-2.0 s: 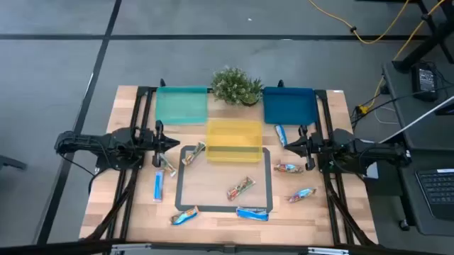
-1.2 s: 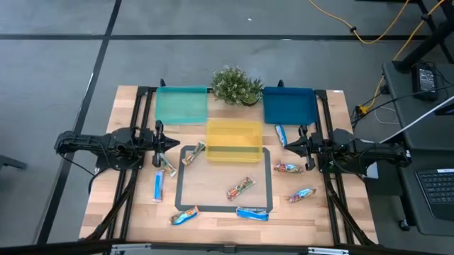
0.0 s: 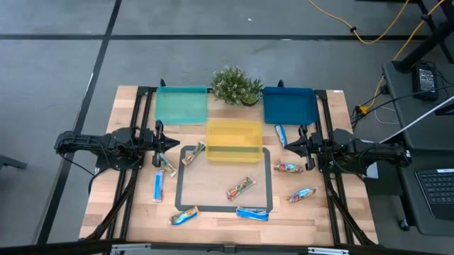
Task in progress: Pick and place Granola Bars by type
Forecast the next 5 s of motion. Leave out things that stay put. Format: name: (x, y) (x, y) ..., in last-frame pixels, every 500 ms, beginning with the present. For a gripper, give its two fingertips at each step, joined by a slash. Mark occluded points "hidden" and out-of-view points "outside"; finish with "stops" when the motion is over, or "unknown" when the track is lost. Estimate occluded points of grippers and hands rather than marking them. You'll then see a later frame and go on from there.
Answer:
robot's right gripper: (285, 147)/(284, 147) (285, 147)/(284, 147) (285, 147)/(284, 147) (285, 147)/(284, 147) (285, 147)/(284, 147) (285, 147)/(284, 147) (285, 146)/(285, 146) (284, 153)/(284, 153) (284, 164)/(284, 163) (283, 170)/(284, 159) (286, 167)/(290, 153)

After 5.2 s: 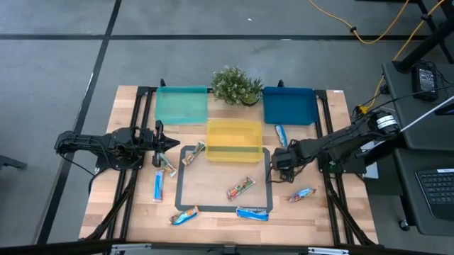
multicoloured granola bar: (289, 169) (289, 169) (289, 169) (289, 169) (287, 168) (283, 166) (282, 150) (288, 121) (291, 108) (288, 104) (281, 105)
robot's right gripper: (284, 171)/(288, 158) (280, 178)/(281, 164) (278, 181)/(279, 167) (279, 180)/(280, 167) (279, 174)/(279, 169) (272, 172)/(273, 169) (274, 150)/(275, 146) (283, 111)/(285, 107) (283, 97)/(285, 94) (282, 101)/(284, 99) (280, 103)/(285, 97)

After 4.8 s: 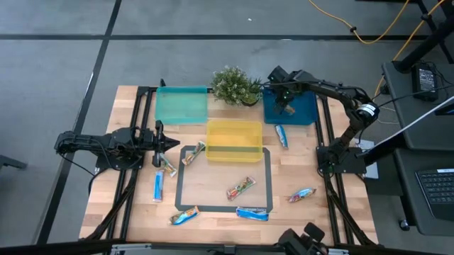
robot's right gripper: (281, 103)/(284, 99) (282, 103)/(287, 96) (287, 108)/(292, 101) (296, 120)/(301, 111) (305, 135)/(309, 126) (305, 154)/(307, 145) (304, 183)/(303, 172) (297, 196)/(294, 185) (293, 203)/(292, 188) (299, 204)/(299, 189) (297, 206)/(297, 192)

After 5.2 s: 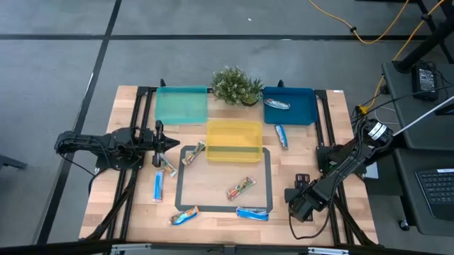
pink and blue granola bar: hidden hidden hidden hidden hidden (278, 171) (280, 162) (284, 146) (292, 125) (299, 104) (306, 93)
robot's right gripper: (297, 206)/(297, 192) (297, 201)/(297, 193) (297, 197)/(297, 196) (295, 197)/(295, 196) (276, 192)/(276, 191) (272, 182)/(272, 181) (274, 163)/(275, 162) (281, 145)/(281, 143) (290, 119)/(290, 118) (297, 103)/(298, 102) (302, 93)/(304, 92)

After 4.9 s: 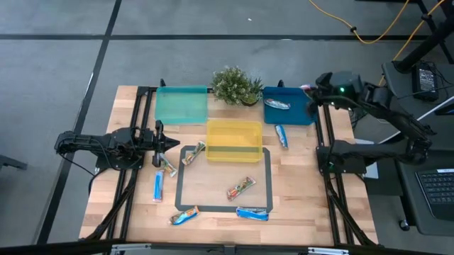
pink and blue granola bar: (308, 93) (298, 93) (295, 95) (295, 98) (294, 101) (294, 102) (294, 102) (293, 102) (292, 102) (292, 102) hidden
robot's right gripper: (305, 91)/(306, 90) (296, 93)/(297, 92) (289, 97)/(290, 96) (288, 96)/(290, 96) (291, 100)/(292, 99) (290, 101)/(291, 100) (290, 102)/(292, 101) (289, 102)/(293, 100) (286, 99)/(291, 95) (279, 105)/(283, 101) (280, 120)/(284, 115)

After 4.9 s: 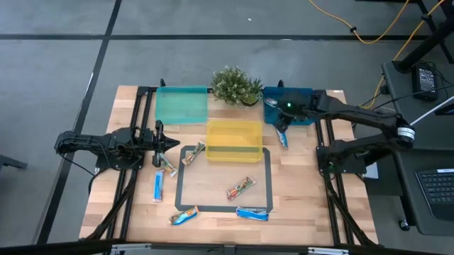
blue and white granola bar: (282, 136) (282, 136) (282, 136) hidden hidden hidden hidden hidden hidden (273, 146) (269, 147)
robot's right gripper: (279, 117)/(283, 112) (280, 127)/(284, 123) (281, 129)/(285, 125) (288, 137)/(293, 133) (279, 140)/(290, 133) (280, 144)/(290, 137) (278, 146)/(286, 140) (281, 144)/(284, 141) (281, 149)/(283, 148) (277, 156)/(278, 154) (271, 158)/(271, 156)

